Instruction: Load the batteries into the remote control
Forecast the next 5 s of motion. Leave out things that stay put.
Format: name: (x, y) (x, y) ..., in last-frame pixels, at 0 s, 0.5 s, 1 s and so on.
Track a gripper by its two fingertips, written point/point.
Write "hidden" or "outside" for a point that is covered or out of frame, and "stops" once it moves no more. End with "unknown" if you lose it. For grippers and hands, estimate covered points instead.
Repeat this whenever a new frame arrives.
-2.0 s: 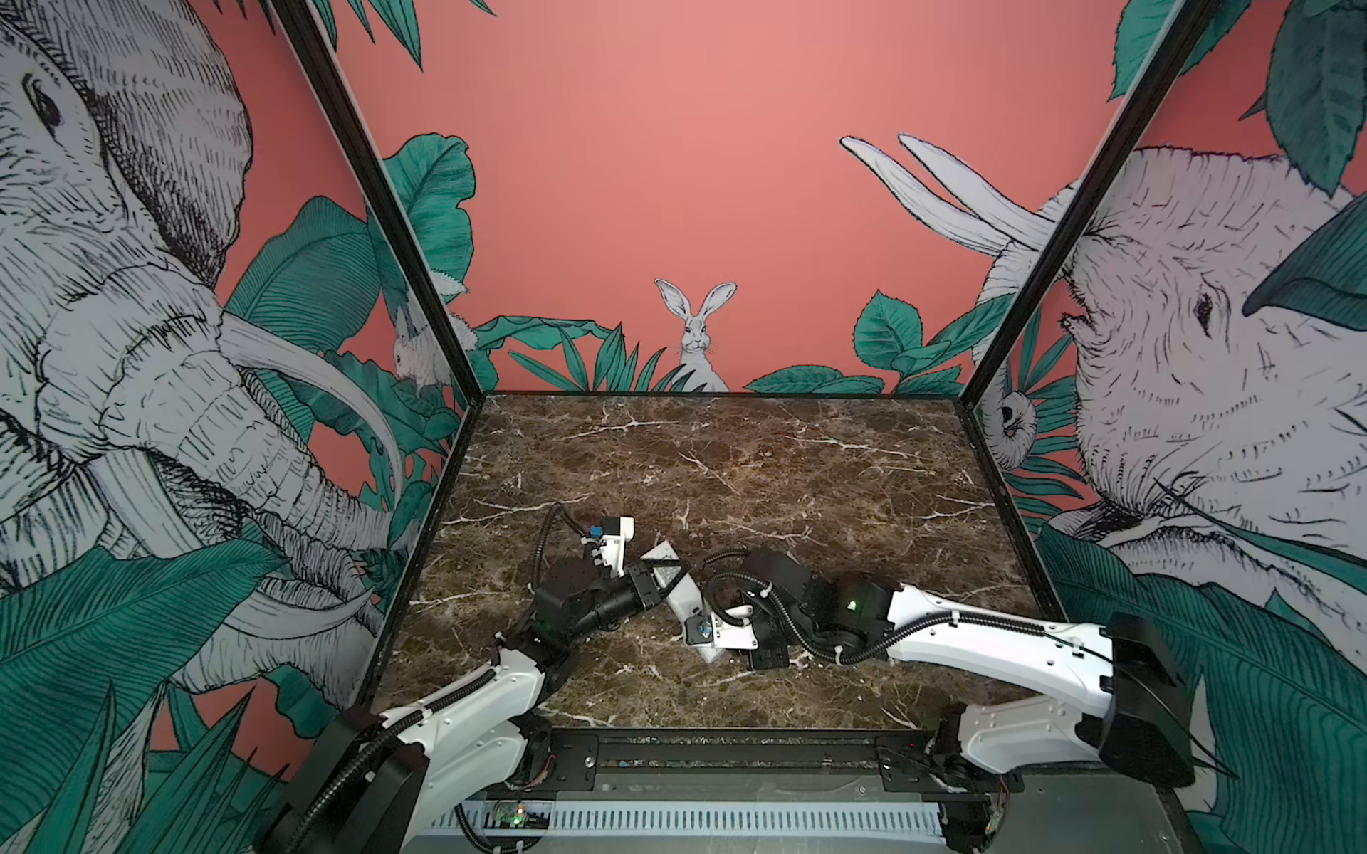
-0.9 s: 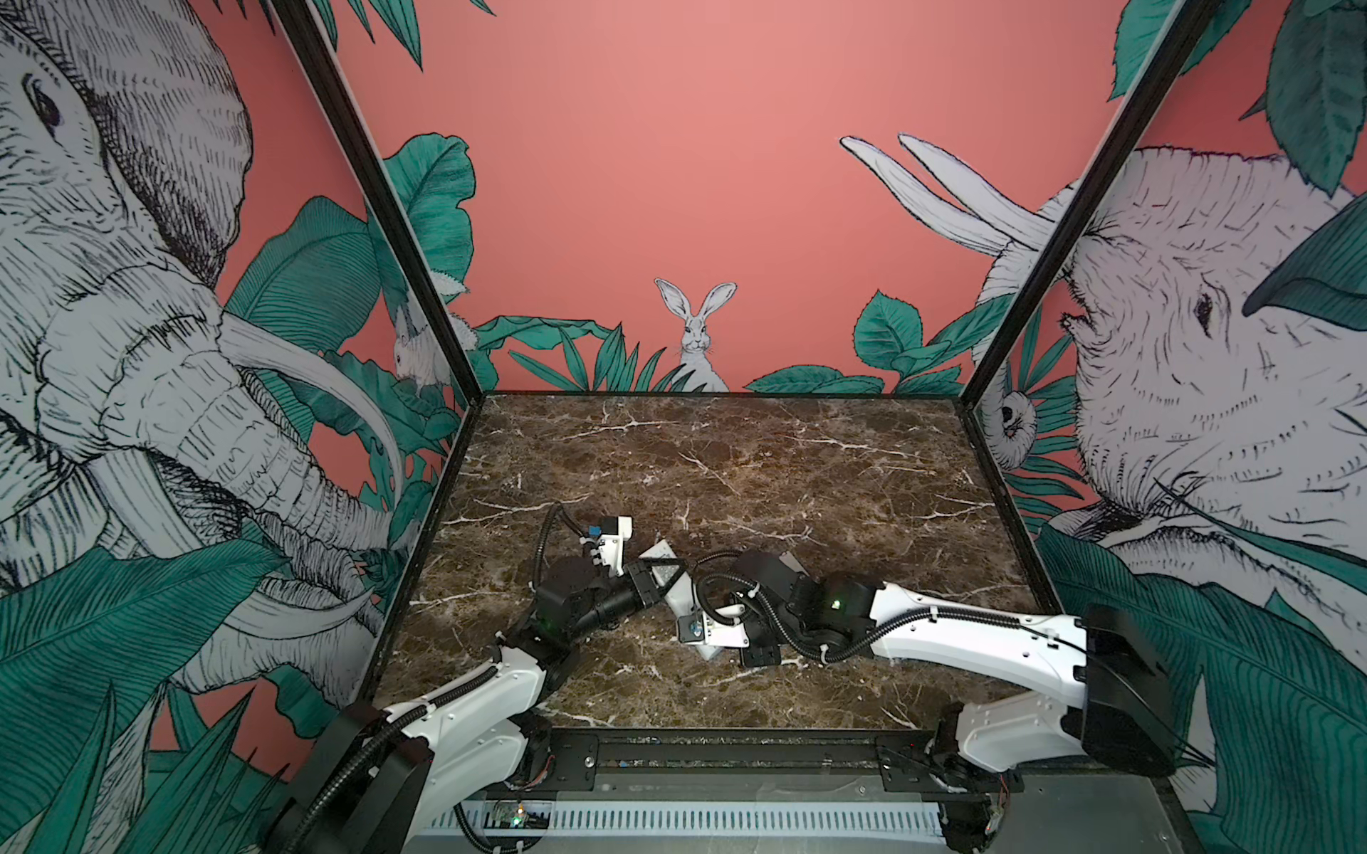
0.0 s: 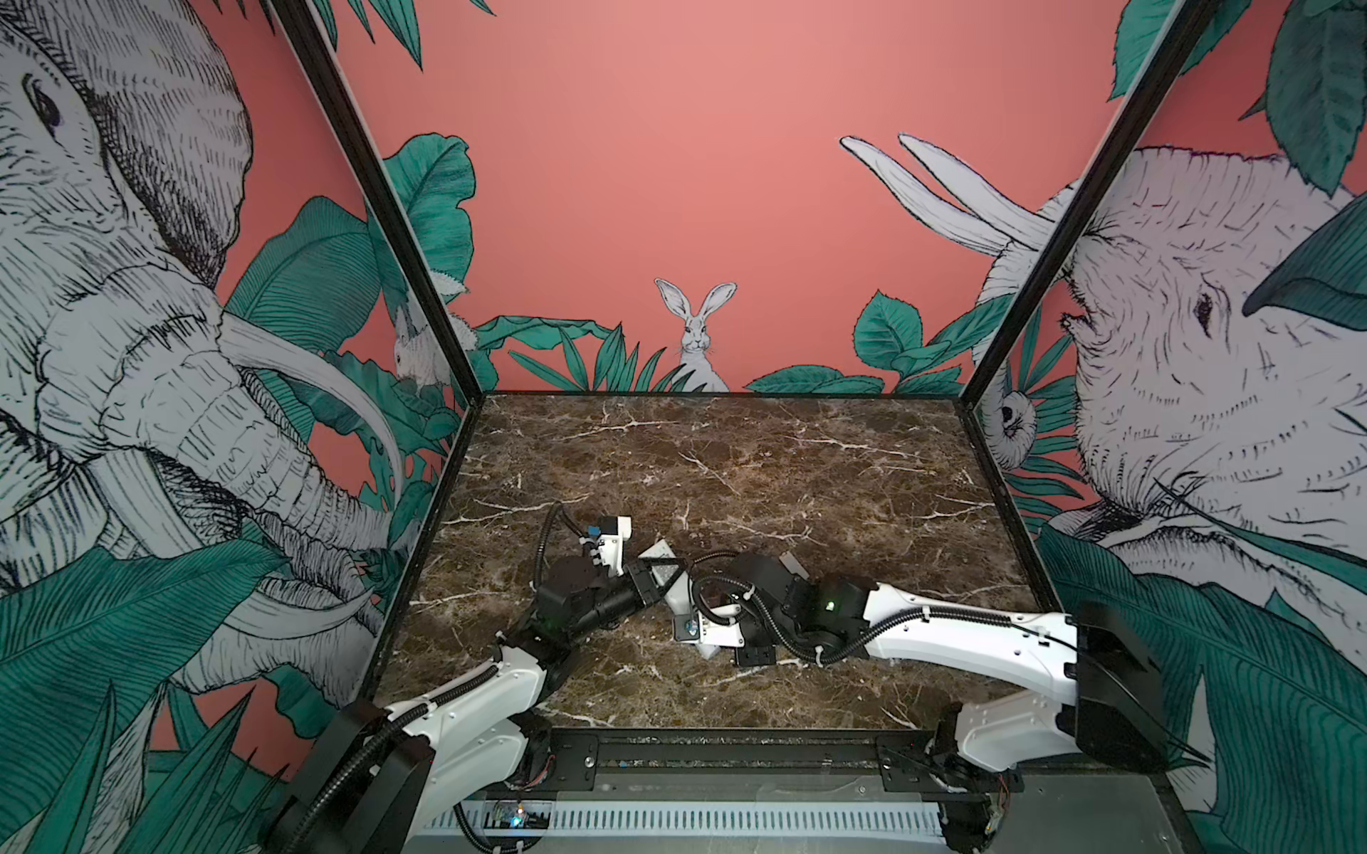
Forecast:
right gripper: (698, 630)/(703, 623) (711, 636)/(715, 628) (745, 600)/(752, 592) (756, 574)/(768, 565) (766, 562)/(785, 556) (775, 567)/(794, 557) (779, 570)/(801, 559) stops

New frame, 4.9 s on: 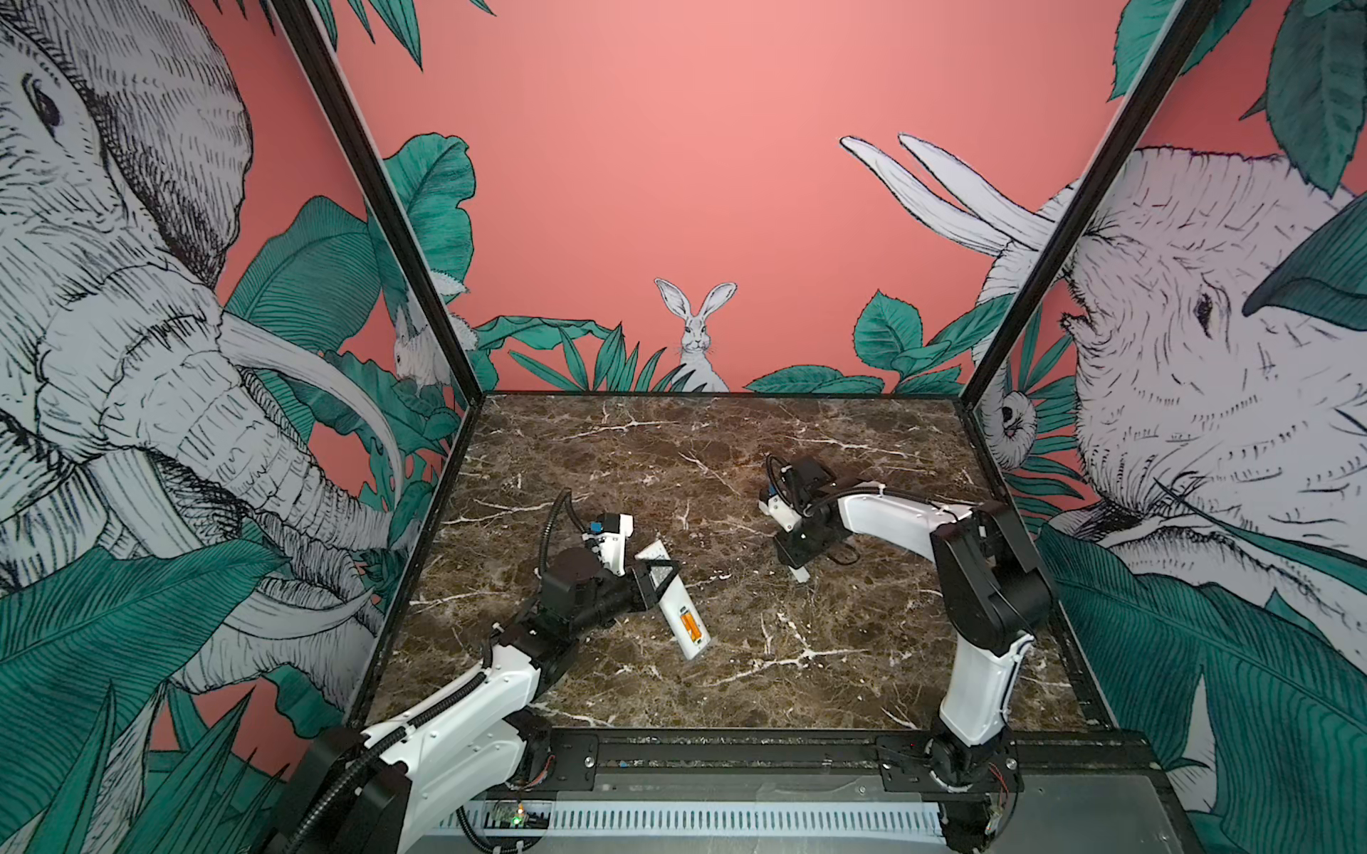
white battery cover: (795, 568) (795, 568) (782, 572) (757, 580) (725, 587) (708, 585) (700, 588) (697, 593) (691, 599) stops
right gripper: (788, 570)/(801, 564) (788, 570)/(801, 564) (774, 570)/(786, 562) (748, 573)/(758, 564) (715, 576)/(724, 568) (698, 582)/(706, 573) (691, 586)/(699, 578) (690, 591)/(698, 582) (687, 593)/(695, 585) stops

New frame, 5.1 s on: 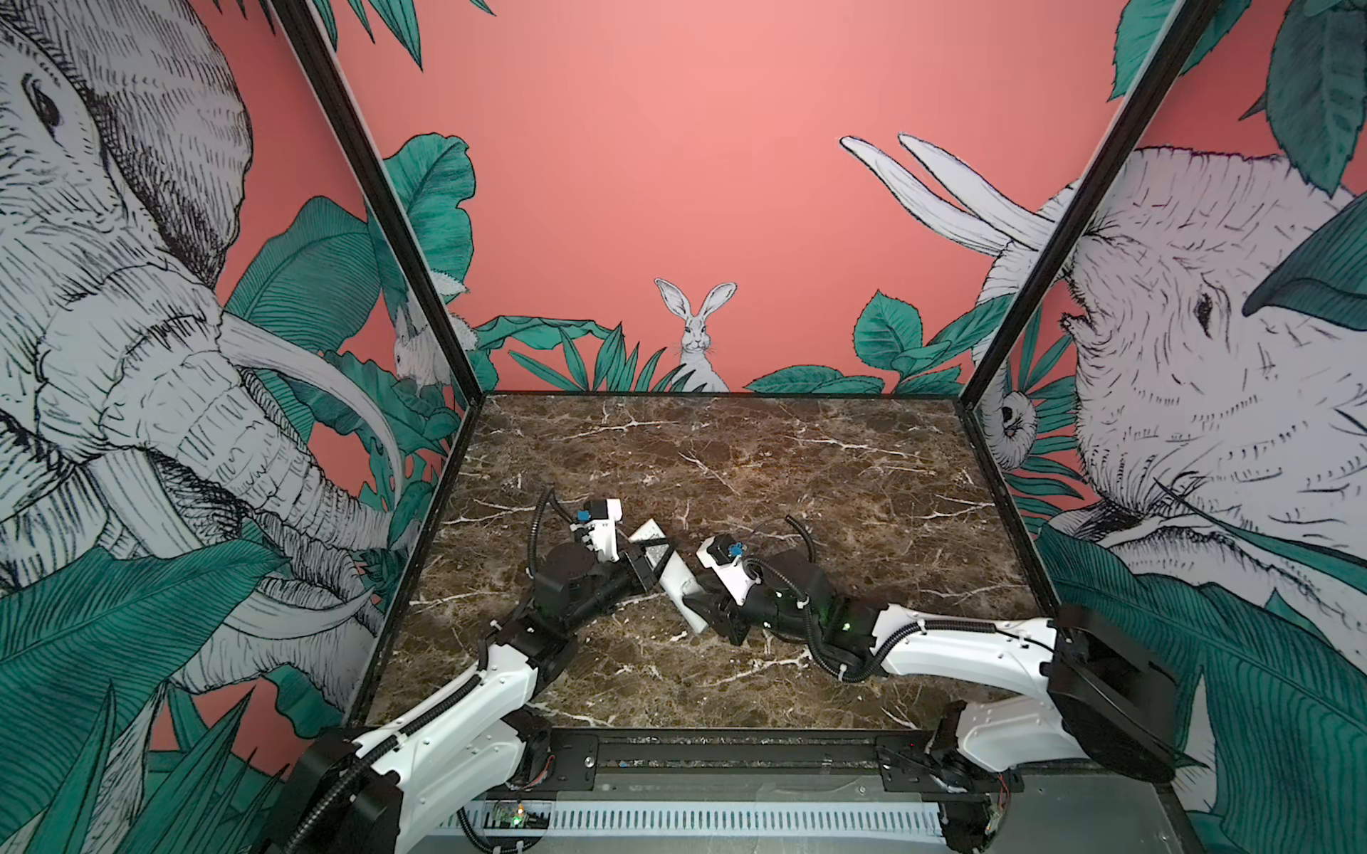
white remote control: (671, 576) (671, 576) (673, 576) (673, 579) (671, 579) (671, 579) (671, 579) (671, 579) (671, 579) (675, 576) (698, 555)
white battery cover: (690, 604) (690, 604) (692, 606) (692, 606) (690, 606) (690, 608) (690, 608) (690, 608) (690, 608) (694, 606) (713, 583)
right gripper: (681, 600)/(690, 591) (681, 606)/(690, 598) (690, 602)/(696, 596) (692, 589)/(698, 583) (688, 594)/(694, 587) (685, 597)/(692, 590) (682, 602)/(689, 596) (675, 611)/(688, 607) (675, 611)/(692, 613) (679, 608)/(696, 613) (703, 589)/(718, 594)

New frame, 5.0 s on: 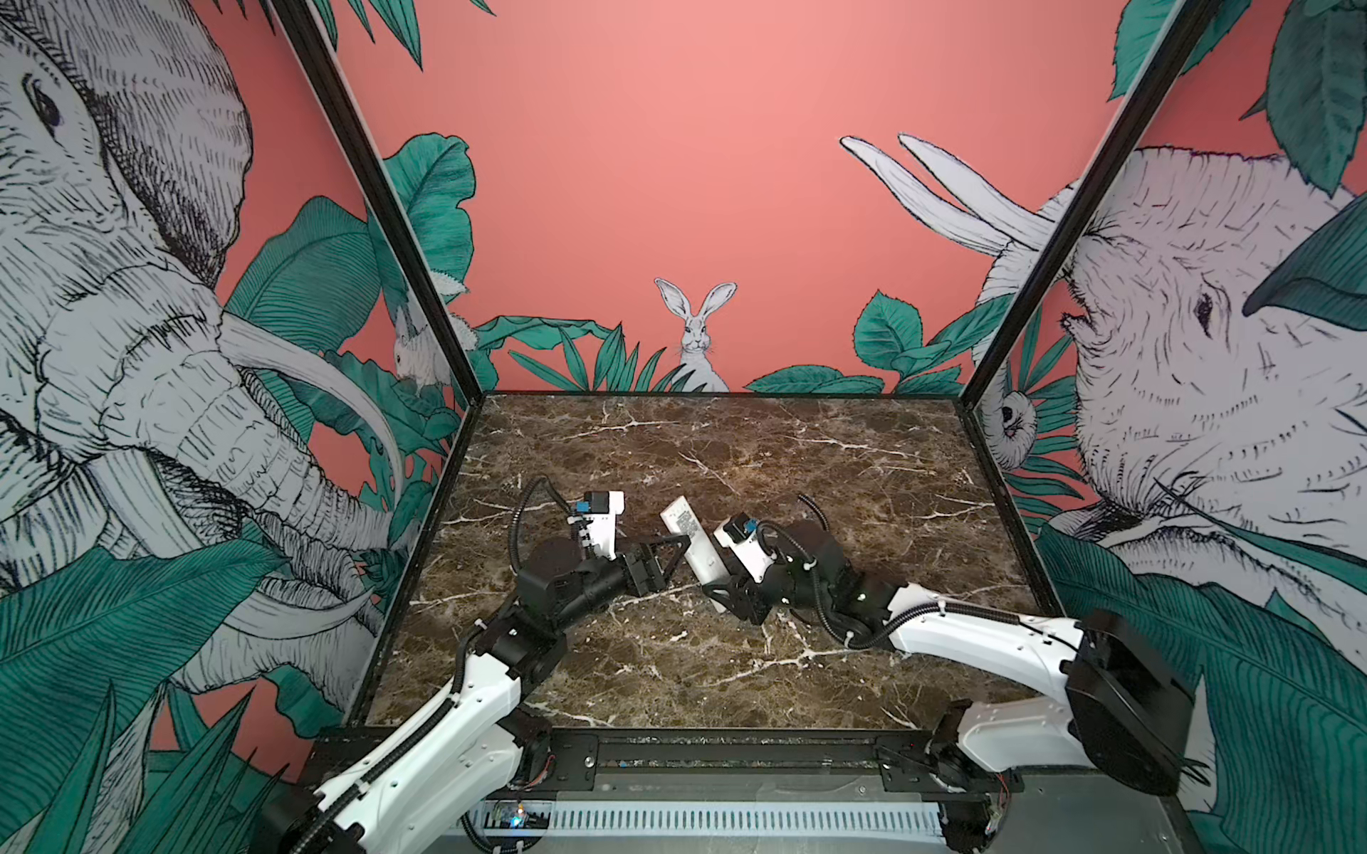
white remote control: (698, 555) (683, 562) (683, 563) (681, 566) (679, 564) (677, 564) (659, 562) (643, 566) (638, 585) (645, 588) (651, 590)
left gripper: (690, 538)/(683, 551) (698, 559)/(683, 566) (697, 563)/(682, 568) (694, 562)/(679, 566) (692, 557)/(677, 562) (690, 557)/(675, 562) (675, 551)/(656, 558) (660, 554)/(637, 561) (653, 583)/(625, 583) (663, 584)/(632, 583) (670, 586)/(638, 584)
right gripper: (703, 589)/(718, 594) (690, 602)/(707, 581) (688, 607)/(702, 574) (686, 611)/(698, 572) (686, 608)/(698, 574) (686, 621)/(694, 572) (703, 611)/(725, 584) (721, 599)/(753, 591) (737, 587)/(768, 584) (748, 595)/(775, 591) (755, 600)/(780, 596)

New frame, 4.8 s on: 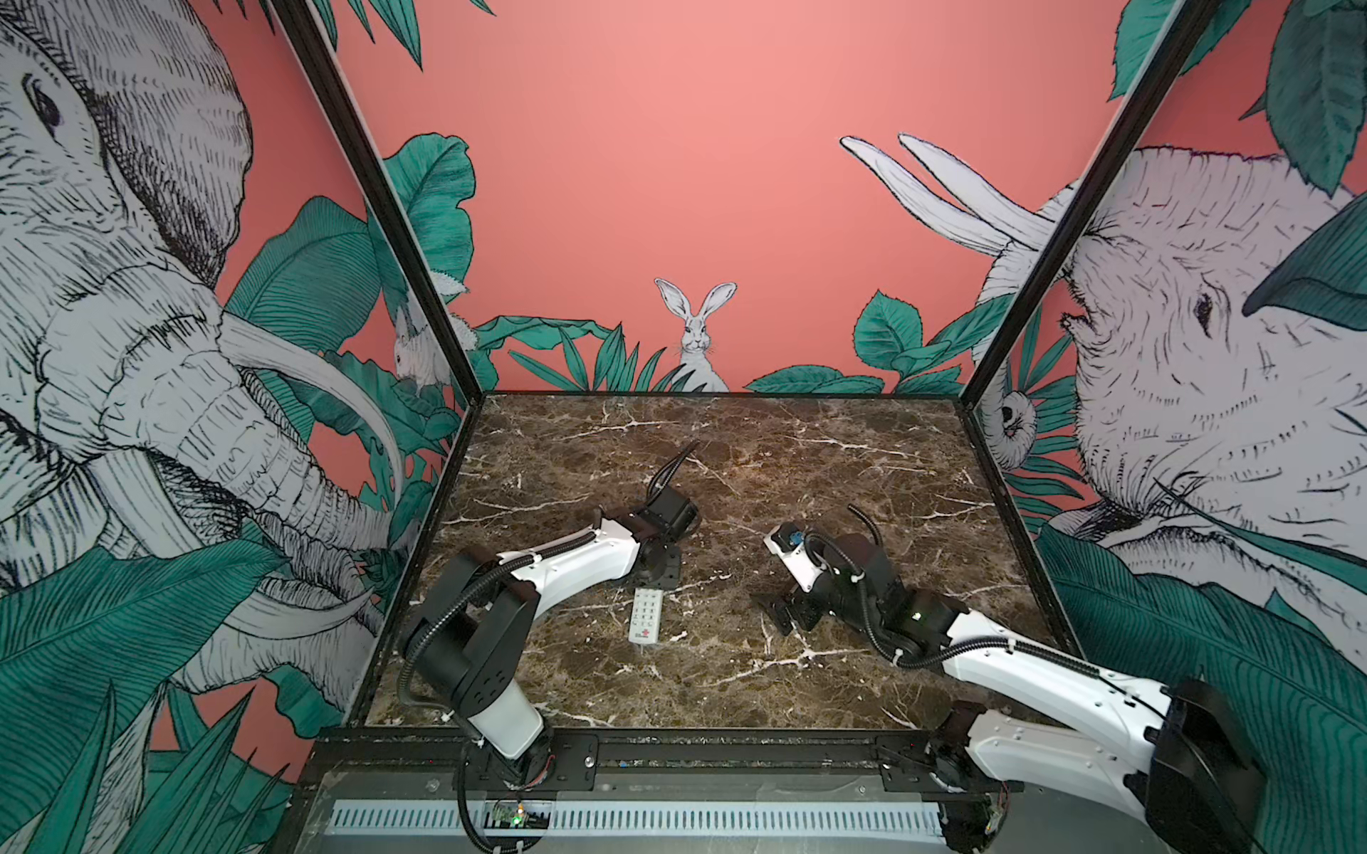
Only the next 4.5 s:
left gripper: (669, 585)/(636, 583) (672, 588)/(640, 586) (675, 589)/(642, 587) (681, 588)/(639, 586) (654, 578)/(605, 575) (602, 569)/(523, 562) (595, 553)/(509, 546) (594, 539)/(514, 534) stops
right gripper: (754, 600)/(780, 596) (755, 600)/(781, 596) (761, 601)/(786, 596) (781, 598)/(805, 589) (831, 576)/(856, 569) (877, 566)/(914, 563) (877, 552)/(920, 550) (876, 545)/(918, 543) (871, 536)/(916, 534) (878, 532)/(923, 529)

